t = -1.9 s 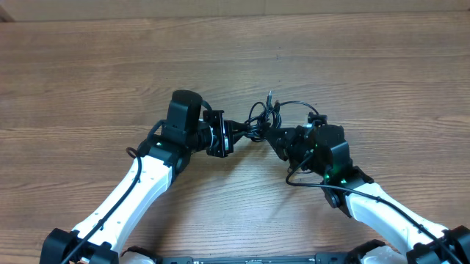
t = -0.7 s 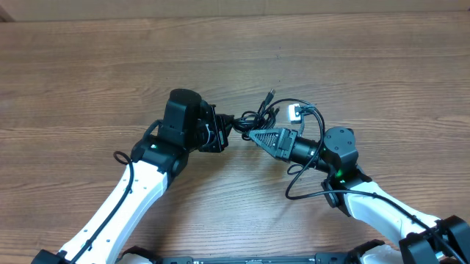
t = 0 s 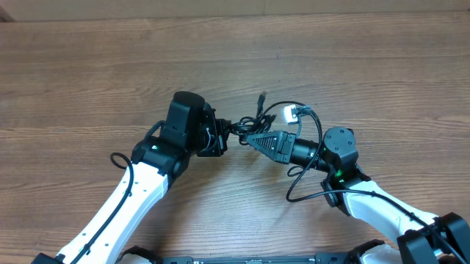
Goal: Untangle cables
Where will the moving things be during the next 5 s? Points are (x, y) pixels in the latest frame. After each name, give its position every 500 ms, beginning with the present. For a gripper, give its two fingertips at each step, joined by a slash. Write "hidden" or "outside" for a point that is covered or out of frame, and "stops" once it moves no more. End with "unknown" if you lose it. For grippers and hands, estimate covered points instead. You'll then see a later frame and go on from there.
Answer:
black cable bundle: (254, 123) (218, 135) (221, 133) (238, 126) (244, 124) (253, 122) (257, 121) (259, 121) (260, 123) (258, 123) (255, 121)
robot's left gripper: (226, 125)/(226, 124) (190, 138)/(190, 138) (197, 134)/(197, 133) (215, 125)/(215, 125) (220, 120)/(220, 120) (232, 118)/(232, 118) (234, 118)/(234, 118) (237, 119)/(237, 119) (238, 119)/(238, 119) (237, 118)/(237, 118) (232, 116)/(232, 115)
robot's right gripper: (248, 139)/(248, 139) (244, 147)/(244, 147) (244, 144)/(249, 146) (247, 139)/(252, 143) (249, 138)/(254, 143) (251, 136)/(256, 140) (256, 134)/(260, 138) (258, 134)/(261, 138) (260, 136)/(260, 136) (257, 139)/(257, 139) (249, 150)/(249, 150)

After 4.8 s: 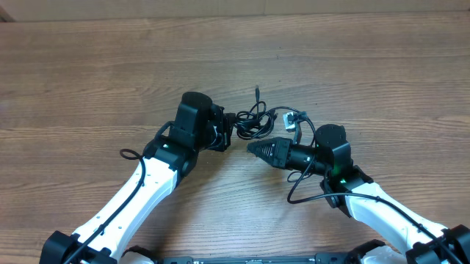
black cable bundle: (256, 122) (253, 120) (255, 121) (260, 120) (264, 120) (266, 120) (265, 123) (263, 124) (255, 122) (248, 125) (242, 135)
robot's left gripper: (233, 116)/(233, 116) (230, 115)/(230, 115) (233, 115)/(233, 115) (238, 115)/(238, 115) (242, 116)/(242, 116) (244, 118)/(244, 117) (244, 118)/(244, 118) (240, 116)/(240, 116) (232, 113)/(232, 112) (230, 113)/(230, 113) (235, 117)/(236, 117)
robot's right gripper: (250, 147)/(250, 147) (247, 149)/(253, 150) (252, 139)/(258, 143) (254, 136)/(259, 140) (256, 135)/(260, 139) (259, 137)/(260, 137) (259, 138)/(259, 138) (254, 146)/(254, 146) (249, 156)/(249, 156) (250, 147)/(260, 149) (250, 143)/(264, 148)

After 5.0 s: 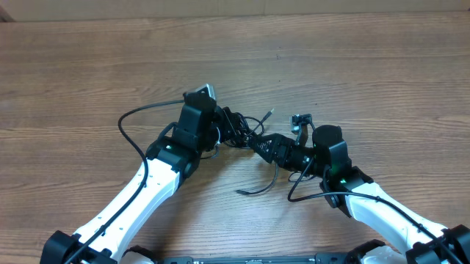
black cable bundle: (242, 135) (244, 140) (245, 143) (245, 143) (248, 142) (255, 141) (260, 142) stops
robot's left gripper: (235, 117)/(236, 117) (242, 123)/(242, 123) (246, 126)/(246, 126) (245, 127)/(245, 127) (242, 123)/(242, 123) (256, 125)/(257, 125) (264, 127)/(264, 127) (258, 128)/(266, 128) (227, 129)/(243, 127) (233, 133)/(249, 132) (240, 136)/(252, 136)
robot's right gripper: (250, 143)/(264, 148) (251, 144)/(266, 144) (248, 153)/(264, 144) (248, 153)/(262, 142) (245, 159)/(255, 143) (245, 160)/(254, 143) (252, 151)/(253, 149) (252, 151)/(252, 151) (260, 141)/(260, 141) (258, 140)/(258, 140) (256, 142)/(256, 142)

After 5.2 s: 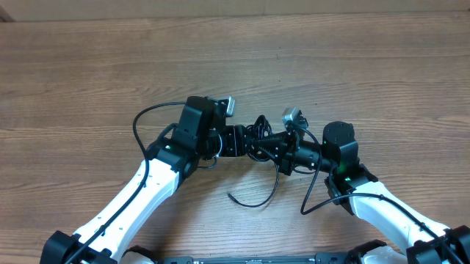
black cable bundle: (260, 142) (260, 142) (260, 143) (259, 144) (258, 141) (258, 134) stops
robot's left gripper: (242, 138)/(255, 138) (247, 138)/(251, 138) (248, 139)/(251, 139) (251, 139)/(251, 139) (249, 139)/(249, 139) (247, 132)/(247, 132) (253, 125)/(253, 125) (252, 123)/(252, 123) (245, 120)/(245, 120) (245, 120)/(245, 120) (237, 129)/(246, 124)

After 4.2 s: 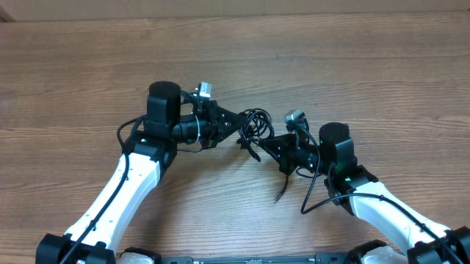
robot's left gripper: (245, 120)/(245, 120) (245, 121)/(245, 121) (230, 135)/(244, 129) (236, 123)/(240, 122) (254, 116)/(261, 122) (259, 123)/(271, 130) (255, 127)/(270, 133) (245, 132)/(262, 137) (245, 132)/(263, 137) (244, 132)/(260, 137) (242, 130)/(255, 134)

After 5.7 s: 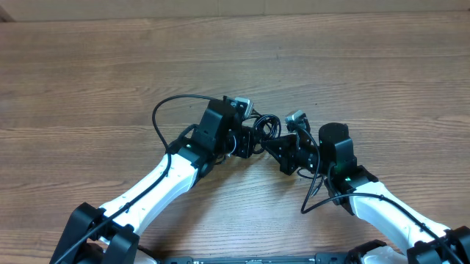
black cable bundle: (265, 131) (265, 131) (266, 131) (270, 126) (270, 123) (269, 127) (268, 135) (265, 141) (262, 145) (261, 150) (260, 154)
robot's left gripper: (248, 132)/(259, 135) (252, 132)/(253, 132) (254, 131)/(254, 131) (266, 126)/(266, 126) (263, 121)/(263, 121) (263, 129)/(269, 128) (251, 135)/(266, 134) (236, 141)/(255, 139) (221, 144)/(246, 140) (207, 143)/(239, 138) (204, 141)/(236, 137)
robot's right gripper: (264, 143)/(264, 143) (264, 143)/(264, 143) (264, 142)/(264, 142) (266, 140)/(266, 140) (265, 141)/(265, 141) (265, 142)/(265, 142) (265, 143)/(265, 143) (265, 143)/(265, 143) (265, 143)/(265, 143) (265, 143)/(265, 143) (257, 149)/(274, 136)

